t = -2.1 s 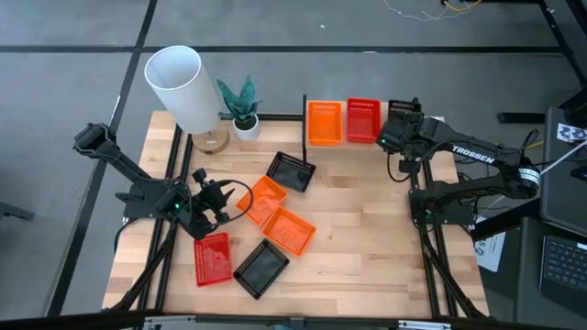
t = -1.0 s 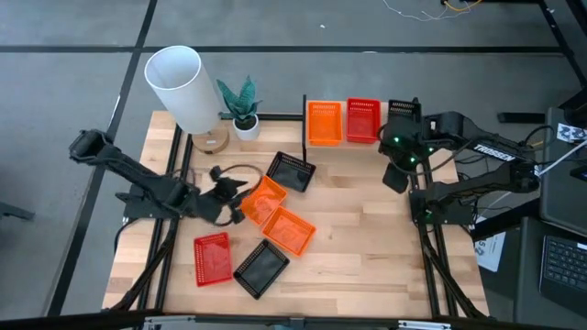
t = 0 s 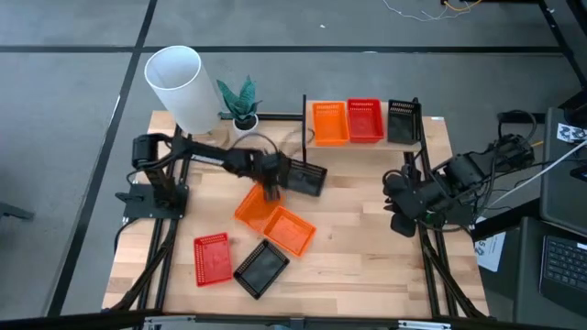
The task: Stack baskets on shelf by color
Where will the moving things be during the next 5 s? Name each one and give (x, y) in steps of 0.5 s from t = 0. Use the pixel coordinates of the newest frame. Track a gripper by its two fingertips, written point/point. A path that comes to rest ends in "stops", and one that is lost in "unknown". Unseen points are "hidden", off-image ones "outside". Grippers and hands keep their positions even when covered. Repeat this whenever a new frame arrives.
orange plastic basket: (259, 207) (245, 224) stops
robot's left gripper: (277, 180)/(278, 185) (289, 195)/(289, 201) (261, 192)/(260, 199) (237, 194)/(238, 200) (241, 193)/(242, 199) stops
robot's right gripper: (385, 209)/(387, 204) (382, 205)/(383, 200) (352, 180)/(354, 174) (324, 133)/(327, 128) (316, 128)/(318, 123) (326, 132)/(329, 128) (317, 135)/(319, 130) (318, 130)/(321, 125) (359, 125)/(362, 121) (370, 134)/(373, 130) (367, 132)/(371, 128)

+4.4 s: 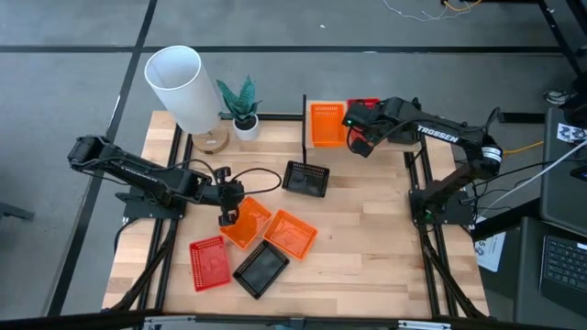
robot's left gripper: (243, 195)/(244, 201) (244, 195)/(245, 201) (244, 195)/(245, 201) (244, 194)/(245, 200) (244, 194)/(245, 200) (249, 183)/(251, 188) (273, 168)/(275, 173) (293, 179)/(294, 185) (284, 177)/(285, 183) (253, 181)/(255, 187) (253, 179)/(254, 186)
robot's right gripper: (372, 131)/(375, 127) (368, 134)/(372, 130) (367, 150)/(371, 146) (368, 155)/(371, 150) (367, 149)/(370, 144) (357, 182)/(359, 177) (366, 204)/(369, 199) (367, 210)/(370, 205) (338, 214)/(338, 209) (325, 205)/(324, 200) (329, 199)/(326, 195)

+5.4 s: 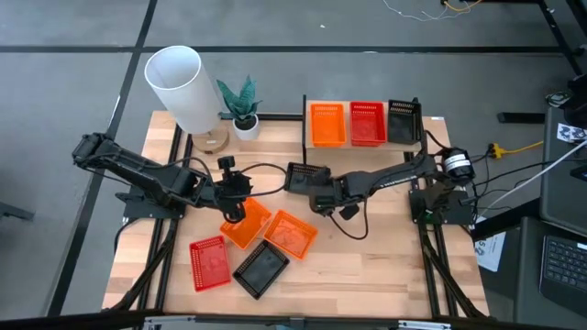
black plastic basket: (307, 180) (323, 175) (340, 171) (356, 166) (374, 144) (392, 122) (410, 100) (415, 95) (414, 109) (407, 121) (407, 122)
robot's right gripper: (330, 193)/(327, 189) (329, 195)/(326, 191) (334, 214)/(334, 214) (361, 192)/(361, 192) (386, 140)/(386, 140) (397, 132)/(397, 132) (404, 127)/(404, 127) (409, 123)/(409, 123) (410, 134)/(410, 134) (406, 141)/(407, 137) (403, 139)/(405, 132)

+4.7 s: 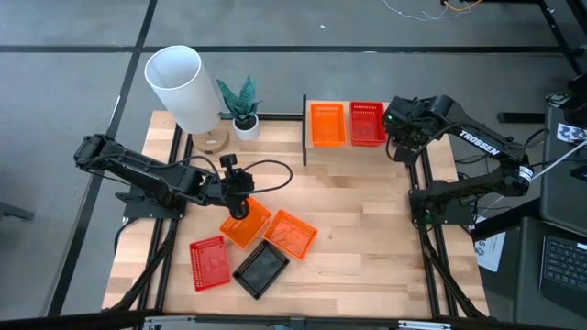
orange plastic basket: (246, 223) (246, 223) (246, 223) (271, 231) (313, 246) (343, 257) (343, 257) (343, 257) (342, 258) stops
orange plastic basket: (291, 234) (291, 234) (291, 234) (316, 247) (360, 272) (393, 291) stops
black plastic basket: (261, 269) (261, 269) (261, 269) (273, 279) (291, 292) (300, 292) stops
robot's left gripper: (254, 176)/(256, 183) (254, 176)/(256, 183) (246, 189)/(247, 195) (208, 206)/(211, 211) (281, 208)/(281, 214) (268, 203)/(269, 210) (234, 188)/(236, 195) stops
robot's right gripper: (407, 139)/(410, 133) (399, 135)/(403, 129) (375, 183)/(377, 178) (370, 219)/(372, 213) (366, 234)/(367, 227) (368, 241)/(368, 233) (362, 253)/(358, 246) (365, 235)/(359, 232) (361, 234)/(356, 231) (361, 246)/(355, 244) (361, 247)/(355, 246)

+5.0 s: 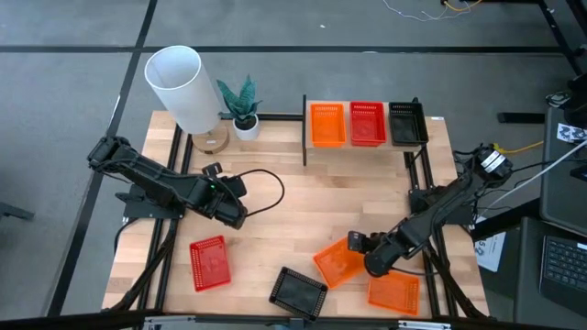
orange plastic basket: (340, 262) (333, 242) (326, 222) (318, 203) (325, 153) (341, 107) (330, 120) stops
robot's right gripper: (361, 247)/(355, 246) (354, 242)/(351, 241) (347, 226)/(347, 225) (340, 219)/(340, 219) (333, 157)/(333, 156) (351, 134)/(351, 134) (344, 140)/(344, 139) (345, 137)/(347, 130) (332, 147)/(334, 139) (323, 132)/(325, 125) (316, 130)/(318, 123)

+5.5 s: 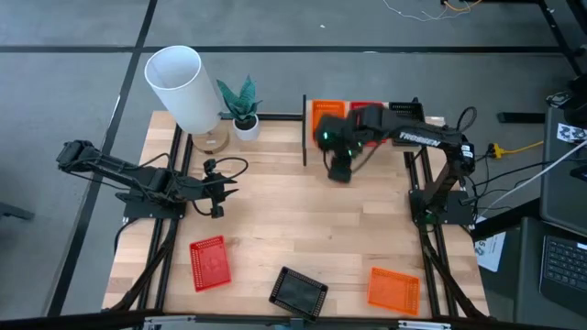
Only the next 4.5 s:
orange plastic basket: (393, 291) (393, 291) (393, 290) (389, 281) (370, 249) (364, 240) (357, 231) (350, 224) (337, 219) (330, 217)
robot's right gripper: (335, 164)/(337, 157) (378, 240)/(379, 232) (381, 298)/(384, 291) (382, 277)/(385, 270) (347, 225)/(350, 218) (338, 229)/(338, 221) (360, 228)/(362, 220) (380, 238)/(385, 232) (369, 226)/(373, 220) (347, 239)/(350, 232)

